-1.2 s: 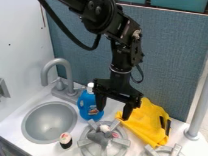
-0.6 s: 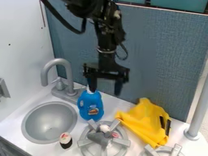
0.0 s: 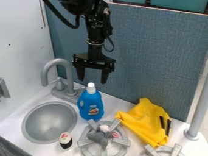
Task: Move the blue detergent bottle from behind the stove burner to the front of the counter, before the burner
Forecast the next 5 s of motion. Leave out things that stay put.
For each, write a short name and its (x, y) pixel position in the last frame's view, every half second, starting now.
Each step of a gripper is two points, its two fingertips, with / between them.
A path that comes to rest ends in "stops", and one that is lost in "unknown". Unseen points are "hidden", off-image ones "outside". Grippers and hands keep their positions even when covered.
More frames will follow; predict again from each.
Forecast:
blue detergent bottle: (91, 104) (91, 104) (91, 104) (90, 104) (88, 103) (92, 96) (99, 109) (104, 129) (106, 148) (110, 155) (114, 155)
black robot gripper: (81, 80)/(103, 83) (80, 83)/(101, 86) (79, 86)/(99, 89) (81, 88)/(99, 91) (85, 87)/(96, 89) (88, 79)/(98, 81) (94, 88)/(105, 90) (99, 106)/(110, 110) (103, 125)/(113, 131) (108, 140)/(118, 147) (114, 147)/(124, 154)

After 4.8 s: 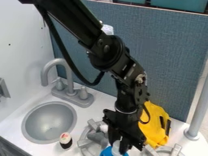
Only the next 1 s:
black robot gripper: (112, 147)/(123, 154) (116, 147)/(126, 155) (107, 146)/(128, 155)

